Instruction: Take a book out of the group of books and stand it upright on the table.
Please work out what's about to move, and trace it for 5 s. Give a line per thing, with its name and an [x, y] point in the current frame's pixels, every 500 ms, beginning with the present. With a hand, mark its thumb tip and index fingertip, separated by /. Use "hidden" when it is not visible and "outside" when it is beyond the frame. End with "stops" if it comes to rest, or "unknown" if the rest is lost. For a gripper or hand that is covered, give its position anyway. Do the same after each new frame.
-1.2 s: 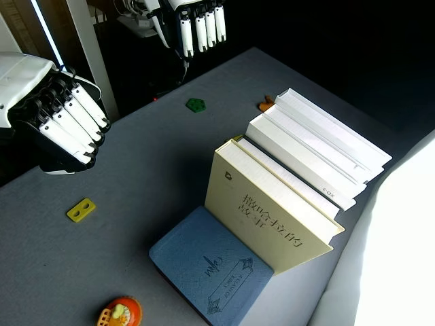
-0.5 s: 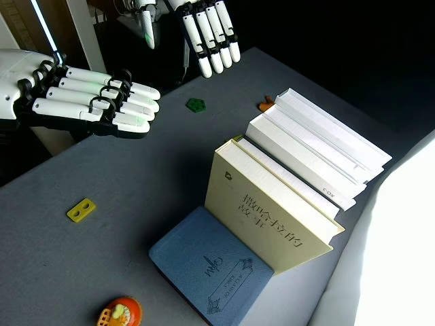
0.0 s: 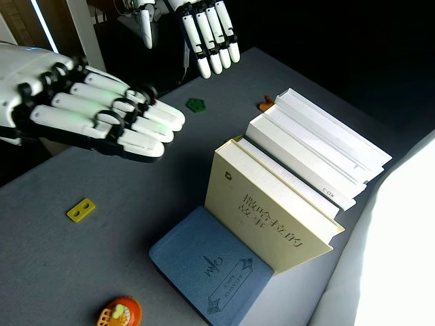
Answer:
black hardcover book: [266, 198] [266, 198] [266, 198] [266, 198] [266, 198] [266, 197] [262, 190] [251, 178] [241, 169] [232, 161] [225, 157]
left robot hand: [133, 102]/[184, 119] [169, 94]/[222, 110] [196, 79]/[253, 88] [216, 88]/[268, 106] [222, 102]/[270, 130] [217, 106]/[262, 133] [207, 100]/[250, 124] [190, 89]/[231, 108] [178, 84]/[217, 100] [167, 80]/[204, 93] [158, 82]/[195, 94]

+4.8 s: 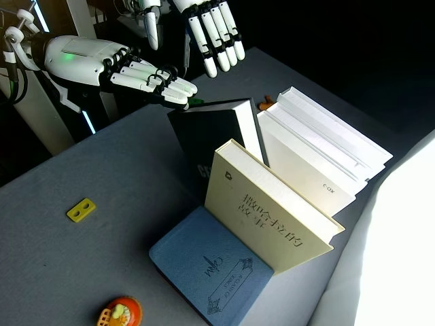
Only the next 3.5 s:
black hardcover book: [226, 156] [222, 158] [218, 160] [214, 163] [211, 169] [210, 173] stops
left robot hand: [160, 78]/[196, 90] [156, 88]/[193, 101] [152, 98]/[190, 111] [150, 108]/[187, 124] [145, 115]/[181, 132] [135, 110]/[171, 127] [116, 82]/[157, 101] [94, 61]/[122, 79]
right robot hand: [155, 50]/[213, 77] [155, 50]/[213, 77] [155, 50]/[212, 77] [155, 50]/[212, 77] [156, 50]/[213, 77] [157, 50]/[212, 77] [159, 50]/[204, 76] [160, 50]/[196, 60]

